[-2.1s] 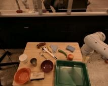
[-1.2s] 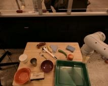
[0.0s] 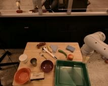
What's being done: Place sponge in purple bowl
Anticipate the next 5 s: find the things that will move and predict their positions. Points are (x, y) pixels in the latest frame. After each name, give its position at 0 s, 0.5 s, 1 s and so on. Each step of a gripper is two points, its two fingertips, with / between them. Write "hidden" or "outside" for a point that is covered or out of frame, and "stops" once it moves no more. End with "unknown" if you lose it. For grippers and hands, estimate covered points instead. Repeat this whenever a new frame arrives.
robot's right gripper: (84, 62)/(80, 50) (84, 62)/(80, 50) (84, 63)/(80, 50) (82, 60)/(81, 49) (77, 58)/(77, 48) (75, 58)/(76, 48) (75, 57)/(79, 47) (73, 54)/(77, 46) (70, 52)/(74, 44) stops

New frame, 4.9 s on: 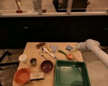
blue sponge: (70, 49) (70, 49) (70, 49) (70, 49) (70, 48) (70, 48) (69, 47) (67, 46) (63, 47) (60, 51) (59, 55)
robot's right gripper: (70, 52)/(75, 44) (70, 51)/(75, 44) (70, 51)/(74, 44) (72, 52)/(76, 45) (71, 52)/(75, 46) (71, 51)/(73, 47) (72, 48)/(72, 48) (69, 47)/(69, 46) (65, 47)/(65, 47) (62, 51)/(62, 50) (61, 54)/(61, 54)

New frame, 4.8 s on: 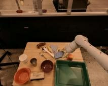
blue sponge: (59, 55) (59, 55) (57, 57) (49, 62) (44, 65) (45, 64) (46, 65) stops
robot's right gripper: (61, 54)/(61, 53) (61, 54)/(61, 54) (59, 56)/(59, 55) (48, 61)/(48, 60) (45, 64)/(45, 63) (47, 62)/(46, 62) (49, 63)/(48, 62) (49, 63)/(48, 62) (49, 63)/(48, 62) (49, 63)/(48, 62) (52, 66)/(45, 59)

